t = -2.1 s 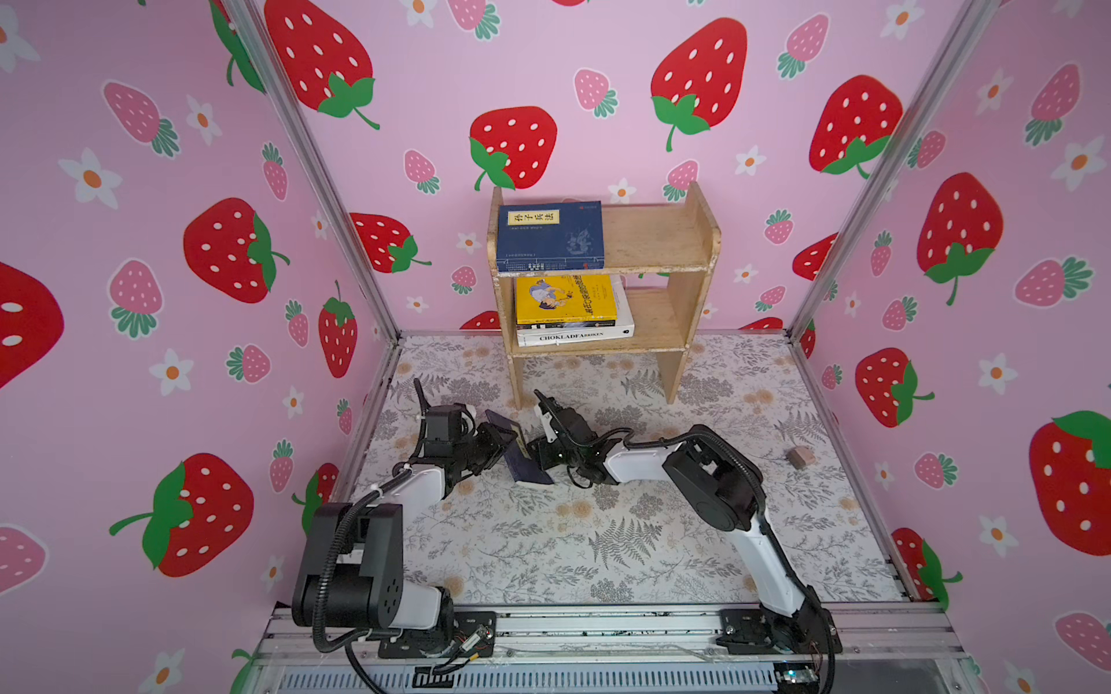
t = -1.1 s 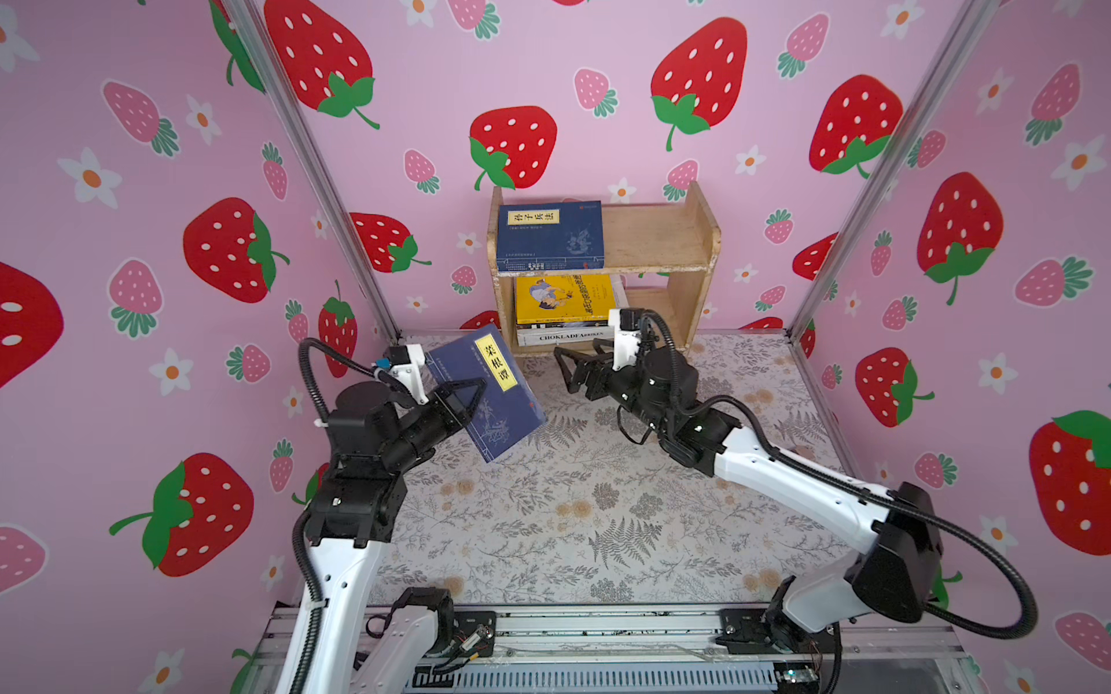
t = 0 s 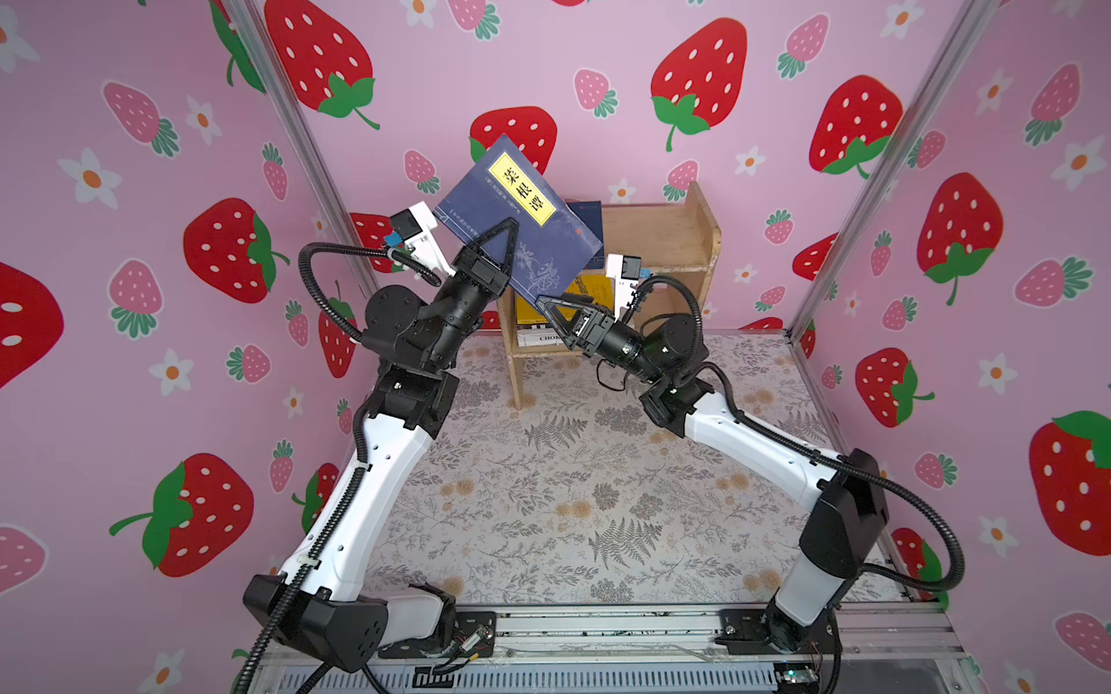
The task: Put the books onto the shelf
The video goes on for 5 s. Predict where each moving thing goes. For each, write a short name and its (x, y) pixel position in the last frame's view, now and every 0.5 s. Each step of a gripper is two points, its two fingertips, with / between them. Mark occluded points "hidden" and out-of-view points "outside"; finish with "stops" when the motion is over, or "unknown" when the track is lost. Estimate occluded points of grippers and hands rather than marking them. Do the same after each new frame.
dark blue book with yellow label: (519, 222) (536, 218) (592, 212) (614, 225) (597, 234) (573, 196) (544, 190) (547, 206) (550, 217) stops
robot's left gripper: (512, 223)/(513, 221) (525, 224)/(528, 221) (499, 233)/(529, 225) (523, 251)/(541, 253) (549, 243)/(551, 244) (525, 199)/(526, 198) (507, 208)/(508, 205) (514, 219)/(515, 216) (516, 230)/(517, 227) stops
robot's right gripper: (544, 299)/(543, 294) (556, 284)/(555, 284) (603, 277)/(603, 277) (642, 294)/(642, 293) (628, 298)/(627, 298) (642, 245)/(650, 249) (602, 229)/(634, 229) (610, 221)/(642, 224) (599, 212)/(630, 216) (594, 213)/(624, 217) (585, 216)/(616, 219)

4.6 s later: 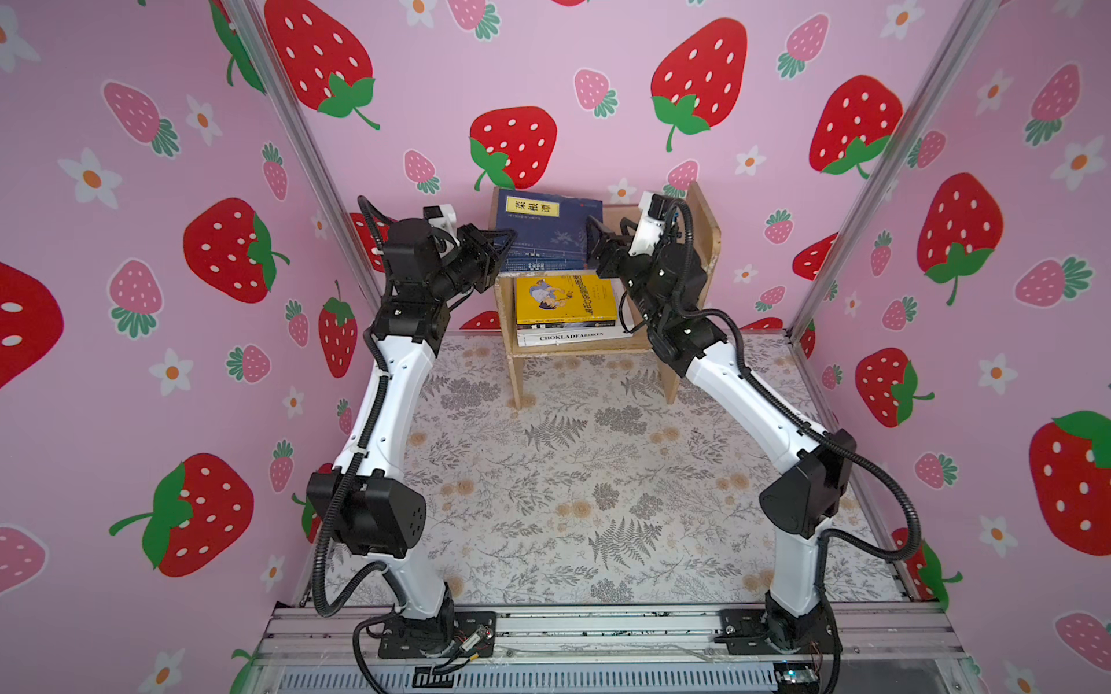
robot's left gripper: (514, 236)/(514, 233) (512, 238)/(515, 228) (496, 240)/(504, 213) (464, 242)/(477, 215) (473, 236)/(494, 218) (483, 244)/(506, 228) (448, 230)/(477, 211) (413, 334)/(459, 319) (425, 442)/(467, 427) stops
robot's right gripper: (591, 215)/(621, 218) (585, 216)/(616, 219) (587, 216)/(618, 220) (591, 216)/(623, 220) (595, 215)/(625, 221) (598, 222)/(629, 229) (606, 199)/(648, 201) (704, 265)/(761, 269) (747, 395)/(798, 411) (736, 410)/(780, 424) (730, 397)/(774, 408)

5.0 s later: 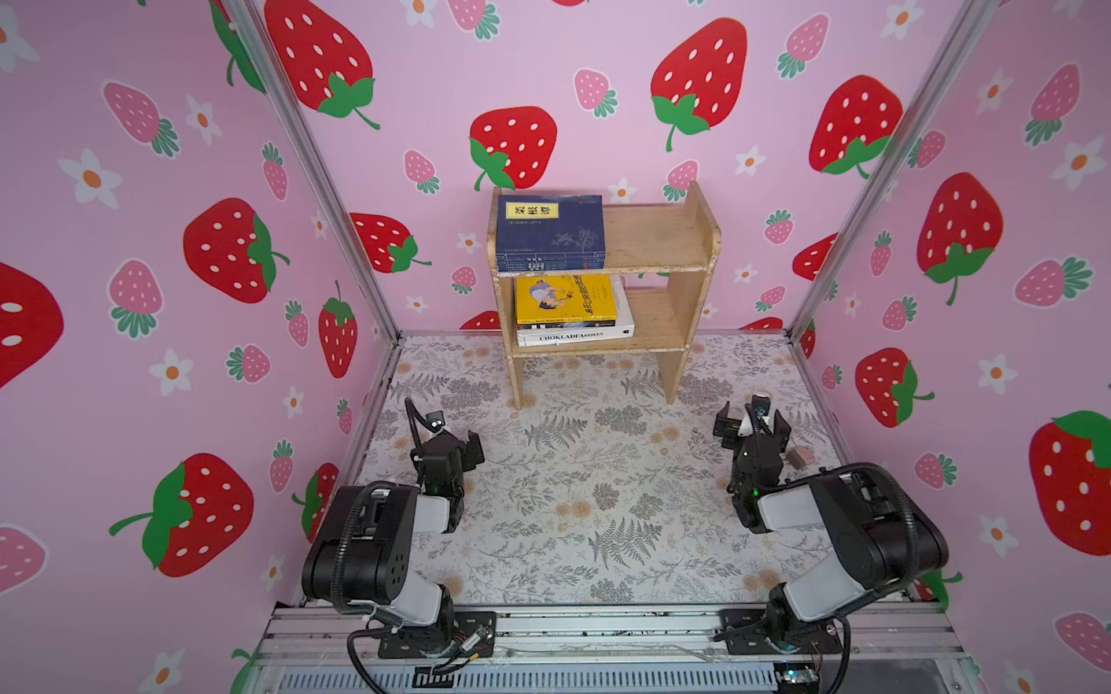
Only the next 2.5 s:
robot's right gripper: (730, 397)/(774, 408) (728, 393)/(771, 402) (734, 397)/(781, 403) (739, 423)/(783, 431) (736, 413)/(779, 419) (735, 413)/(778, 419)

